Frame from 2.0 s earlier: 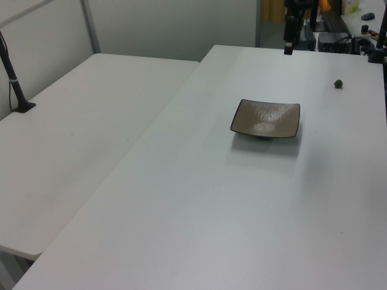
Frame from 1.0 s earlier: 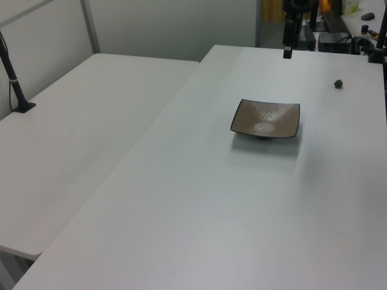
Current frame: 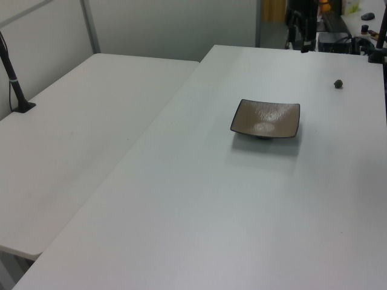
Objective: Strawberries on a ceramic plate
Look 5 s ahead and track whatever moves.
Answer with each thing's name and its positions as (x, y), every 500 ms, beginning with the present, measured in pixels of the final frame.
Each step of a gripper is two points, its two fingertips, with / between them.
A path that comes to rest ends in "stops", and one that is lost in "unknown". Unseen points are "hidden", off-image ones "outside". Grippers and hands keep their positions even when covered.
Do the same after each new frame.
small strawberry: (338, 84) (338, 84) (338, 84) (338, 84) (338, 84) (338, 84) (338, 84) (335, 68) (323, 52) (306, 50) (291, 59)
gripper: (292, 42)/(304, 52) (310, 40)/(319, 48) (324, 46)/(333, 54) (329, 57)/(339, 67) (334, 71)/(345, 82) (334, 80)/(343, 88) (336, 83)/(340, 87) (334, 72)/(338, 75) (324, 49)/(328, 52) (303, 49)/(307, 53) (288, 59)/(291, 63)

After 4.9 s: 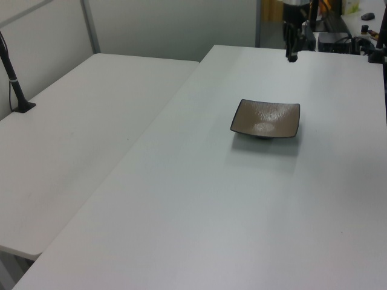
small strawberry: (292, 57) (283, 75) (273, 89) (264, 102) (261, 112) (260, 119) (260, 121) stops
gripper: (289, 57)/(292, 61) (280, 74)/(283, 79) (270, 89)/(272, 93) (261, 102)/(263, 106) (260, 113)/(262, 117) (259, 118)/(261, 124) (257, 105)/(260, 118) (268, 76)/(266, 89) (293, 48)/(288, 60) (298, 46)/(292, 58) (293, 46)/(290, 58)

